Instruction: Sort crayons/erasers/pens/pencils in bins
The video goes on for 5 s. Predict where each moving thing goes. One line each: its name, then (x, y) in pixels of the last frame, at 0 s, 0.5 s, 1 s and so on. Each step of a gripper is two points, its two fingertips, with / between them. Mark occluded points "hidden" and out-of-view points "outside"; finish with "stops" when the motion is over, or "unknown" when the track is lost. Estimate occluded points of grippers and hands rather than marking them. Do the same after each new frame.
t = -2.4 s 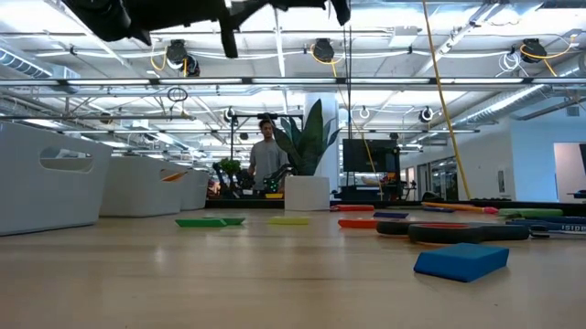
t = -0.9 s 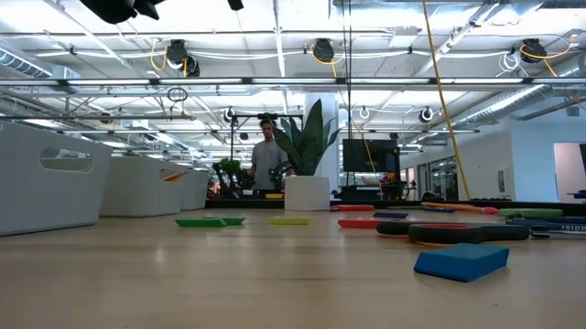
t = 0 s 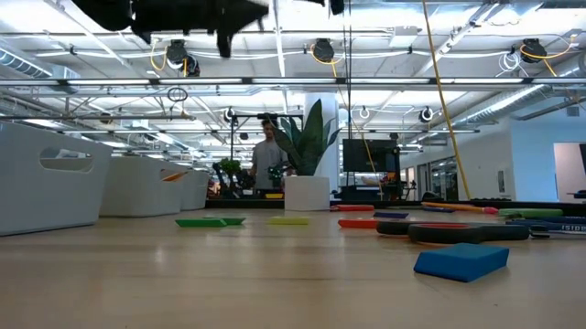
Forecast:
robot's left gripper: (268, 13)/(267, 11) (194, 125)/(195, 125) (167, 180)/(168, 180) (163, 174)/(171, 176) (180, 105)/(187, 100) (169, 110)/(176, 104) (196, 92)/(201, 82) (231, 72)/(234, 49) (271, 1)/outside outside outside
robot's right gripper: outside (280, 25)/(295, 45) (264, 81)/(276, 89) (345, 156)/(344, 158) (424, 197)/(402, 192) (409, 221)/(391, 216) (401, 226)/(392, 224) (351, 141)/(347, 140) outside outside outside

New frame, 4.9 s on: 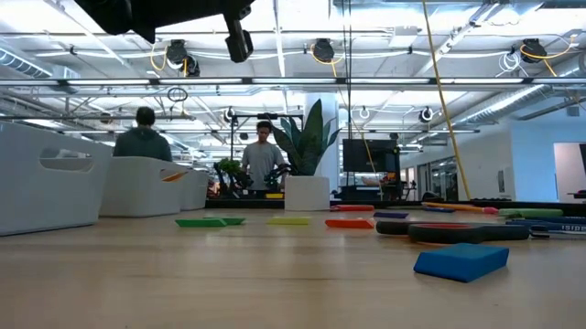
robot's left gripper: outside (241, 89)/(242, 87) (157, 178)/(159, 179) (152, 191)/(159, 192) (172, 125)/(186, 115) (183, 99)/(193, 87) (226, 78)/(232, 58) (253, 27)/outside outside outside outside
robot's right gripper: outside outside (325, 36)/(333, 43) (412, 104)/(416, 110) (519, 194)/(530, 195) (523, 230)/(531, 225) (516, 217)/(517, 217) (328, 19)/(329, 21) outside outside outside

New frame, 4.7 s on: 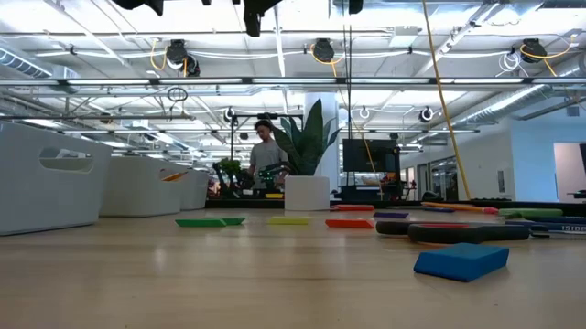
robot's left gripper: outside outside outside outside outside (281, 12)/(282, 10) (188, 128)/(190, 127) (154, 191)/(156, 191) (151, 179)/(164, 179) (185, 101)/(194, 89) (194, 97)/(199, 83)
robot's right gripper: outside outside outside outside outside outside outside/(345, 17) (319, 53)/(326, 67) (345, 82)/(341, 91) (471, 149)/(454, 155) (545, 218)/(547, 212)

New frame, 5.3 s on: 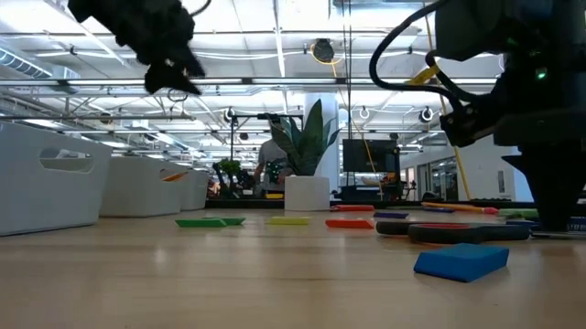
blue pen with white lettering: (560, 228) (488, 169) (323, 16) hidden hidden (213, 97) hidden hidden hidden hidden hidden
dark blue pen: (566, 219) (566, 219) (566, 219) (566, 219) (566, 219) (566, 219) (566, 219) (566, 219) (566, 219) (566, 219) (535, 203)
robot's left gripper: (201, 92)/(205, 74) (225, 38)/(223, 11) outside outside outside (268, 45)/(269, 43) (159, 151)/(161, 152) (144, 190)/(151, 191) (180, 154)/(193, 148) (202, 102)/(212, 92) (230, 58)/(236, 40)
robot's right gripper: (542, 234)/(544, 229) (457, 176)/(459, 176) outside outside outside outside/(328, 13) (337, 49)/(346, 61) (396, 105)/(396, 111) (527, 169)/(533, 166) (580, 214)/(576, 210) (581, 217)/(581, 217)

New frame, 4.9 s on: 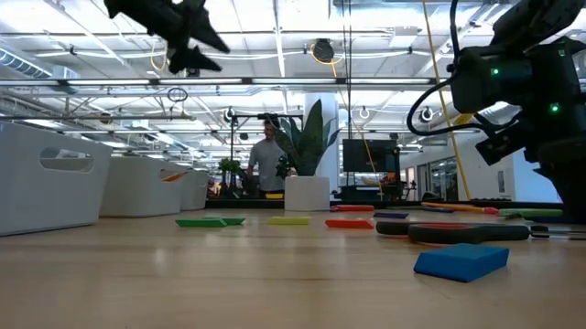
dark blue pen: (566, 219) (450, 160) (299, 2) (297, 0) (296, 0) (285, 10) (184, 134) hidden hidden hidden hidden
robot's left gripper: (222, 69)/(229, 52) (237, 49)/(240, 30) (251, 13)/outside outside outside outside (191, 139)/(193, 139) (159, 187)/(161, 188) (149, 182)/(162, 185) (166, 127)/(179, 124) (171, 123)/(184, 119)
robot's right gripper: outside (444, 155)/(445, 156) outside outside outside outside/(304, 3) outside/(306, 18) (332, 91)/(341, 100) (390, 153)/(405, 153) (420, 173)/(438, 170) (433, 201)/(451, 200)

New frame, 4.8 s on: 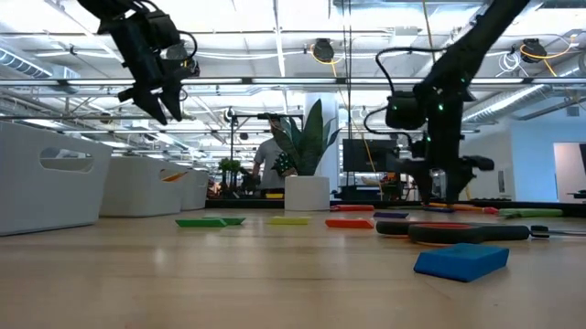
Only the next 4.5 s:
blue pen: (439, 209) (446, 209) hidden hidden hidden hidden hidden hidden hidden (168, 153)
robot's left gripper: (167, 124)/(181, 120) (201, 108)/(213, 98) (220, 50)/(225, 36) (257, 6)/outside outside outside outside outside (270, 31)/(271, 30) (175, 154)/(176, 154)
robot's right gripper: (425, 193)/(445, 191) (443, 203)/(449, 202) (414, 166)/(416, 166) (337, 24)/(338, 25) outside outside outside outside outside/(315, 0) (329, 98)/(340, 109)

